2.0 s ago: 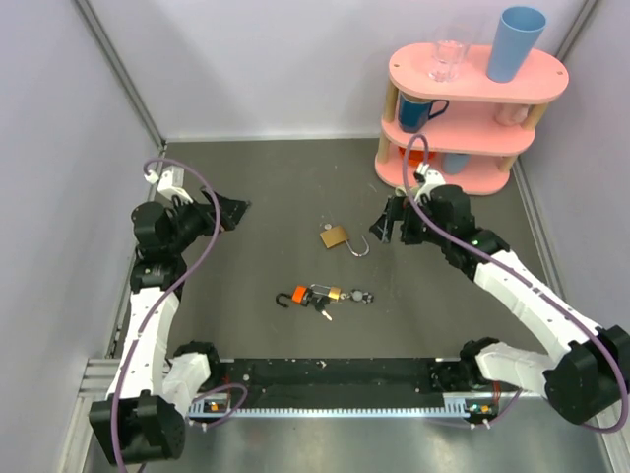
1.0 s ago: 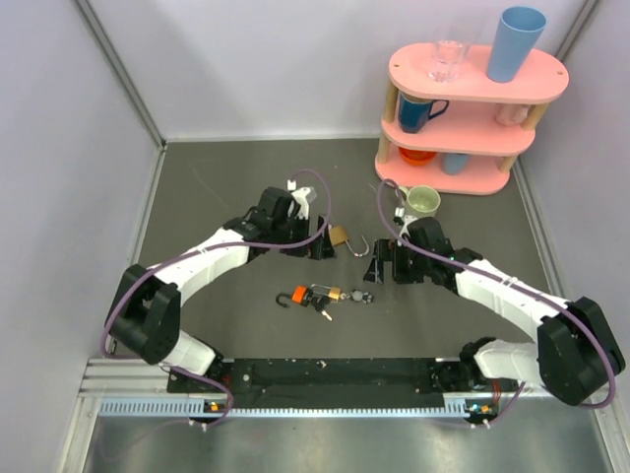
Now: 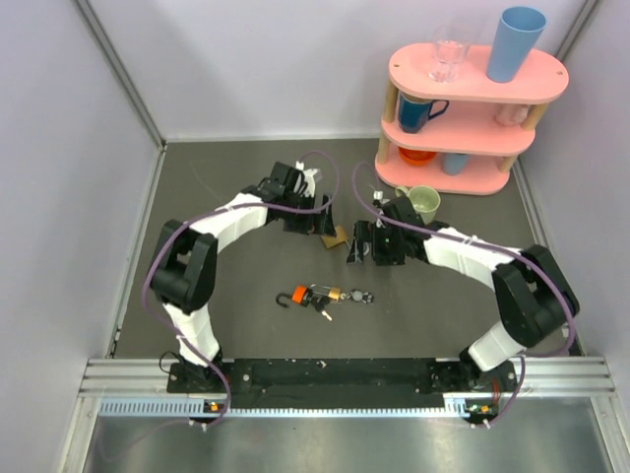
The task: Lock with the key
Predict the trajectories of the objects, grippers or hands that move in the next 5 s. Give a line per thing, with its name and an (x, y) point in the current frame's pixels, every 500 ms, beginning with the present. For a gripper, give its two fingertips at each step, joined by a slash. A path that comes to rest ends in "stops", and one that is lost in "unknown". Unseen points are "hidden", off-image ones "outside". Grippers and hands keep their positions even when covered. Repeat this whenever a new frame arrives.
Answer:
large brass padlock with key: (340, 238) (340, 238) (340, 239) (340, 239) (341, 241) (341, 241) (341, 242) (341, 251) (340, 259) stops
robot's left gripper: (309, 232)/(333, 234) (315, 214)/(335, 213) (322, 222)/(336, 220) (324, 241)/(335, 238) (322, 252)/(334, 249) (317, 206)/(330, 204) (337, 226)/(349, 224) (333, 248)/(343, 247) (324, 250)/(336, 247) (318, 256)/(327, 251) (325, 259)/(332, 255)
robot's right gripper: (348, 262)/(375, 263) (338, 247)/(361, 253) (328, 242)/(345, 250) (327, 244)/(343, 251) (331, 252)/(347, 260) (336, 246)/(352, 255) (337, 245)/(352, 256) (343, 249)/(357, 261) (348, 250)/(363, 260) (348, 258)/(362, 266) (342, 253)/(354, 258)

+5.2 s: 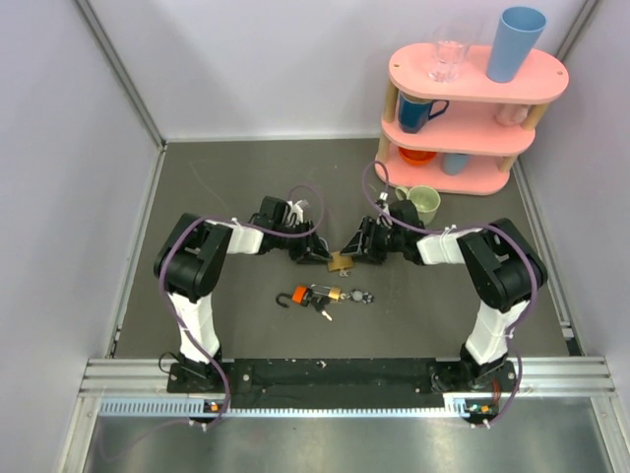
large brass padlock with key: (338, 258) (337, 258) (338, 259) (347, 237) (362, 209) (374, 208) (377, 207) (378, 206) (367, 201) (341, 201) (317, 215)
robot's left gripper: (327, 261)/(332, 258) (330, 260)/(333, 257) (328, 259)/(334, 256) (303, 211)/(321, 209) (310, 196)/(326, 196) (351, 217)/(361, 220) (376, 221)/(381, 225) (382, 223)/(383, 224) (381, 221)/(382, 222) (335, 210)/(337, 211) (314, 231)/(316, 232)
robot's right gripper: (341, 254)/(350, 259) (337, 257)/(340, 260) (337, 260)/(339, 261) (345, 244)/(348, 245) (366, 208)/(368, 209) (377, 206)/(378, 206) (377, 207)/(378, 208) (378, 206)/(379, 206) (376, 206)/(380, 207) (370, 209)/(388, 208) (349, 208)/(363, 191)

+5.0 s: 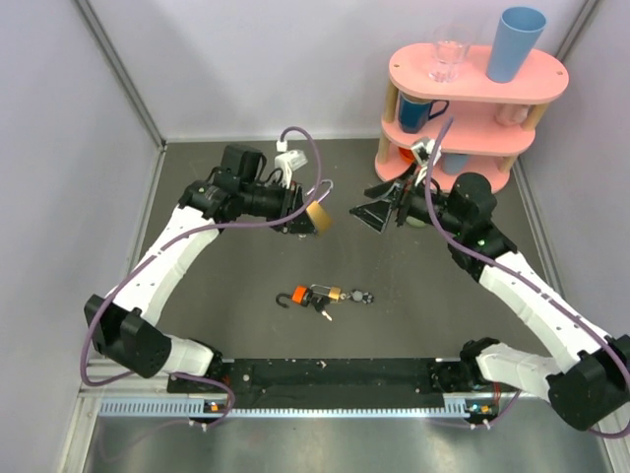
large brass padlock with key: (317, 213) (322, 236) (327, 237) (332, 240) (334, 241) (344, 228) (362, 212) (369, 205) (368, 204) (368, 203) (361, 204)
robot's left gripper: (314, 230)/(317, 231) (317, 252)/(318, 254) (320, 252)/(321, 255) (323, 254)/(324, 257) (324, 256)/(325, 259) (322, 207)/(333, 225) (328, 168)/(335, 194) (354, 177)/(354, 199) (369, 192)/(368, 205) (372, 203)/(372, 206) (370, 204)/(369, 206)
robot's right gripper: (349, 207)/(365, 191) (340, 218)/(345, 198) (339, 222)/(339, 208) (339, 225)/(339, 221) (335, 228)/(335, 228) (346, 223)/(346, 223) (378, 203)/(378, 203) (382, 199)/(382, 199) (382, 195)/(382, 195) (382, 193)/(382, 193) (378, 198)/(385, 192)

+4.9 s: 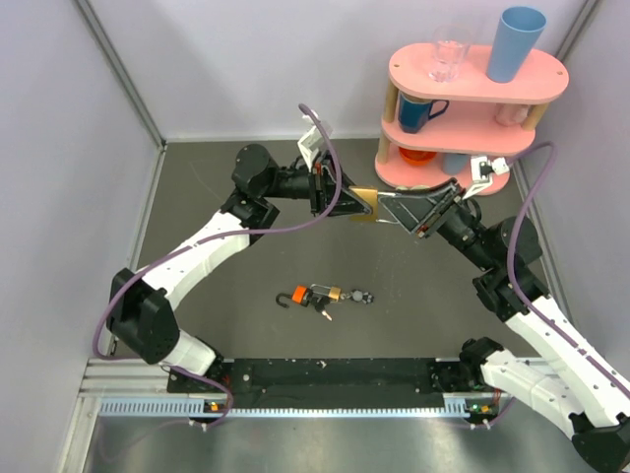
large brass padlock with key: (368, 205) (334, 202) (301, 212) (286, 230) stops
robot's left gripper: (372, 204)/(372, 207) (337, 202)/(337, 204) (302, 211)/(303, 212) (287, 229)/(289, 230) stops
robot's right gripper: (380, 195)/(384, 192) (376, 199)/(395, 191) (344, 205)/(365, 201) (311, 226)/(327, 222) (313, 229)/(323, 227) (310, 231)/(313, 230) stops

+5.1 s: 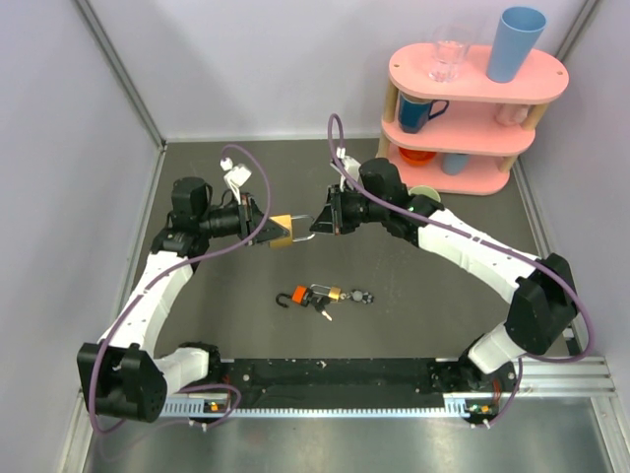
large brass padlock with key: (285, 230) (286, 226) (287, 222) (294, 221) (299, 220) (302, 218) (306, 215) (313, 211) (318, 207) (314, 210) (302, 213)
robot's left gripper: (287, 230)/(289, 231) (289, 226)/(291, 227) (291, 222)/(292, 223) (300, 221)/(302, 222) (303, 220)/(305, 221) (305, 219)/(307, 220) (310, 217)/(312, 218) (316, 212)/(318, 212) (323, 207)/(325, 207) (321, 212)/(323, 213) (301, 211)/(303, 211)
robot's right gripper: (309, 230)/(309, 230) (309, 227)/(309, 227) (308, 223)/(308, 223) (316, 220)/(316, 219) (318, 217)/(318, 217) (319, 215)/(319, 214) (322, 211)/(322, 211) (326, 206)/(327, 206) (331, 202)/(331, 202) (328, 208)/(335, 206) (303, 212)/(324, 206)

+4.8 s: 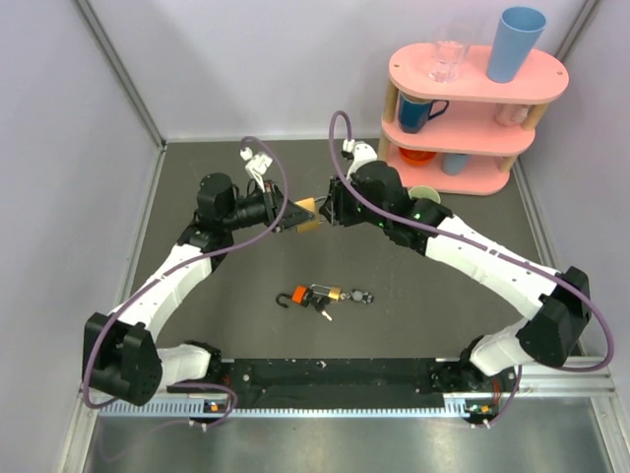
large brass padlock with key: (311, 214) (293, 213) (284, 212) (282, 205) (282, 201) (282, 202) (281, 201) (281, 206) (291, 203) (305, 199) (319, 194)
robot's left gripper: (313, 214)/(314, 215) (292, 213)/(295, 213) (283, 211)/(285, 212) (285, 203)/(286, 203) (283, 199)/(283, 200) (283, 200)/(283, 201) (283, 200)/(283, 200) (283, 199)/(284, 200) (273, 163)/(282, 171) (273, 175)/(283, 181) (288, 205)/(291, 210)
robot's right gripper: (318, 211)/(328, 208) (304, 202)/(325, 191) (338, 197)/(352, 198) (329, 191)/(339, 191) (287, 193)/(292, 193) (281, 180)/(283, 180) (279, 181)/(279, 181) (279, 182)/(279, 182) (286, 190)/(286, 190) (322, 170)/(322, 170) (316, 169)/(316, 169)

